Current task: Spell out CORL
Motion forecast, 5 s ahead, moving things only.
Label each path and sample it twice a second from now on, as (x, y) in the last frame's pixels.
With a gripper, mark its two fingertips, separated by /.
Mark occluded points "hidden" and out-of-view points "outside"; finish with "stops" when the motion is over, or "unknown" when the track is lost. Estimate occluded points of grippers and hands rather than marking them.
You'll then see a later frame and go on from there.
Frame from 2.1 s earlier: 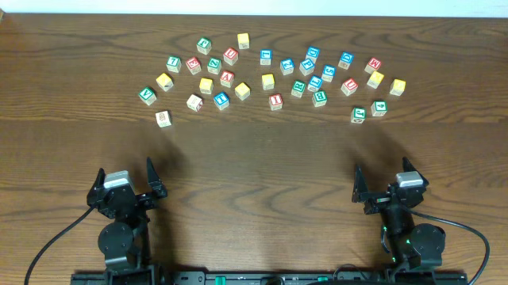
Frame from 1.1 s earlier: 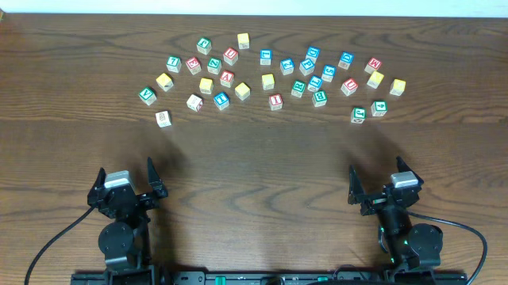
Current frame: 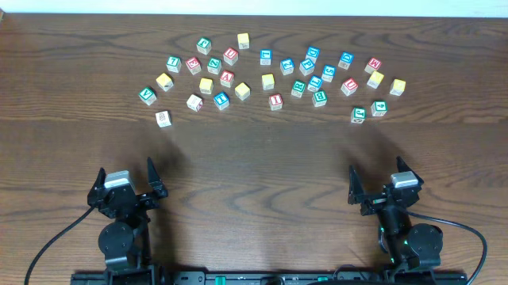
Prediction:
robot's left gripper: (104, 171)/(146, 160) (104, 171)/(146, 160) (104, 171)/(146, 160) (104, 171)/(146, 160) (104, 171)/(146, 160) (104, 171)/(146, 160) (104, 171)/(146, 160) (103, 171)/(146, 160) (97, 167)/(142, 156) (87, 143)/(134, 133) (90, 115)/(138, 109)
robot's right gripper: (351, 166)/(394, 158) (351, 166)/(394, 158) (351, 166)/(394, 158) (351, 166)/(394, 158) (351, 166)/(394, 158) (352, 166)/(394, 158) (351, 167)/(395, 157) (351, 167)/(395, 156) (355, 150)/(402, 136) (347, 129)/(391, 112) (346, 118)/(388, 102)

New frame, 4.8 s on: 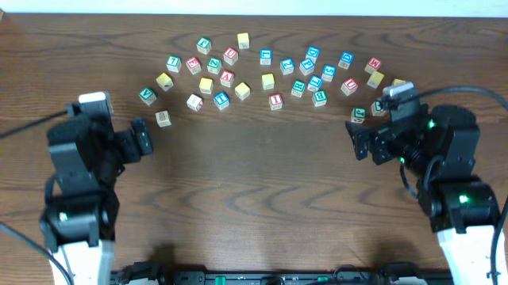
robot's left gripper: (89, 125)/(137, 117) (92, 104)/(139, 97) (100, 102)/(145, 96) (115, 104)/(156, 91) (132, 102)/(174, 93) (119, 92)/(163, 83) (119, 81)/(161, 72) (135, 84)/(174, 77) (142, 85)/(180, 79) (144, 81)/(181, 75) (144, 80)/(181, 74)
robot's right gripper: (347, 122)/(389, 106) (345, 111)/(385, 97) (341, 104)/(380, 91) (334, 106)/(370, 95) (339, 100)/(375, 100) (348, 95)/(389, 99) (346, 91)/(386, 94) (330, 92)/(369, 93) (325, 87)/(363, 87) (324, 73)/(362, 73) (312, 82)/(349, 80)

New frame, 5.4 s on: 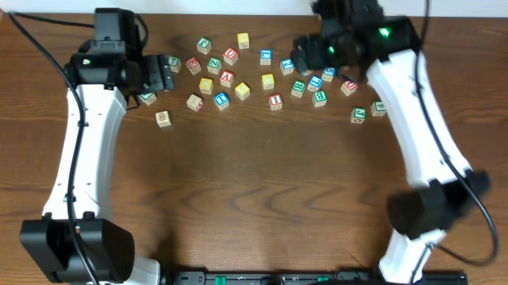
yellow letter block: (268, 82) (268, 82) (268, 82) (268, 82) (268, 82) (268, 82) (268, 82) (268, 80) (274, 85) (266, 117) (258, 139)
robot's left gripper: (122, 82)/(162, 75) (114, 93)/(154, 85) stops
robot's right gripper: (290, 56)/(324, 52) (244, 68)/(278, 63) (249, 71)/(271, 68) (253, 70)/(274, 68) (252, 73)/(274, 71) (254, 80)/(272, 79) (260, 79)/(270, 78) (263, 78)/(270, 77) (268, 73)/(275, 71) (258, 124)/(263, 120) (255, 137)/(260, 133)

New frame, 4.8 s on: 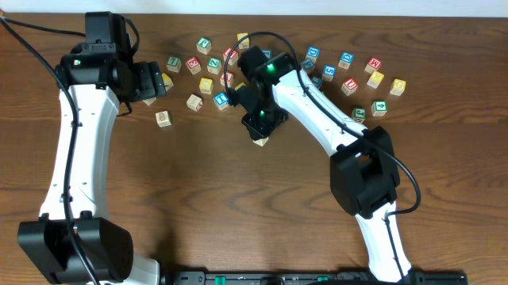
yellow letter block: (260, 137) (255, 141) (250, 145) (244, 150) stops
robot's left gripper: (114, 92)/(154, 84) (114, 92)/(154, 84) (114, 92)/(153, 84) (114, 92)/(154, 84) (114, 92)/(154, 84) (114, 92)/(154, 84) (114, 92)/(154, 84) (114, 93)/(154, 85) (102, 77)/(145, 69) (115, 63)/(161, 59) (155, 65)/(197, 65)
robot's right gripper: (256, 136)/(260, 132) (255, 137)/(259, 132) (251, 138)/(255, 133) (239, 154)/(241, 148) (238, 155)/(240, 147) (238, 156)/(241, 146) (232, 127)/(247, 100) (252, 111)/(280, 89) (248, 96)/(281, 84) (274, 68)/(310, 63) (297, 70)/(335, 66)

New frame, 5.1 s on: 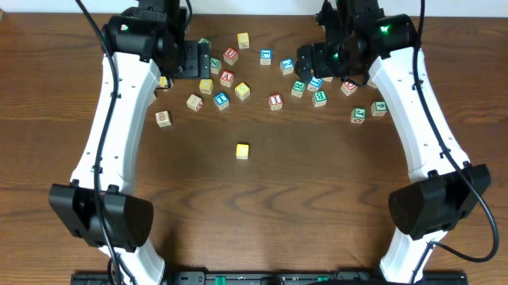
robot's left gripper: (161, 65)/(202, 66) (162, 64)/(203, 65) (162, 64)/(203, 65) (163, 56)/(204, 57) (176, 75)/(209, 76) (187, 82)/(213, 83) (191, 80)/(215, 81) (198, 85)/(210, 86) (197, 82)/(209, 83) (188, 60)/(201, 60) (194, 80)/(208, 82)
robot's right gripper: (298, 70)/(337, 66) (304, 67)/(341, 64) (305, 63)/(339, 64) (305, 64)/(337, 67) (309, 66)/(343, 71) stops

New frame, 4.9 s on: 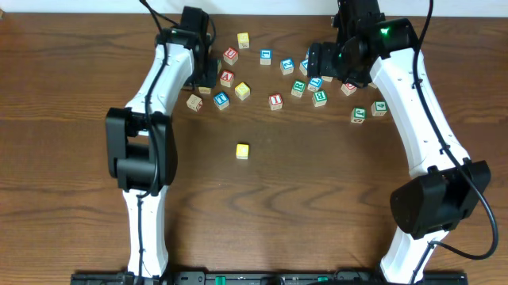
yellow letter block: (205, 85) (205, 85) hidden (206, 89) hidden hidden hidden hidden hidden (265, 154) (265, 154)
robot's left gripper: (193, 80)/(207, 81) (194, 82)/(210, 84) (201, 86)/(210, 87) (195, 76)/(205, 77) (237, 91)/(246, 97) (256, 137)/(260, 146) (264, 143)/(268, 153) (263, 149)/(266, 159) (256, 139)/(262, 161) (255, 93)/(276, 126) (202, 85)/(241, 99)
robot's right gripper: (309, 68)/(345, 73) (310, 68)/(345, 73) (310, 68)/(346, 73) (310, 68)/(347, 72) (329, 55)/(364, 64) (372, 50)/(405, 66) (370, 53)/(404, 68) (370, 55)/(404, 70) (370, 55)/(404, 70) (370, 55)/(405, 71) (359, 59)/(396, 73)

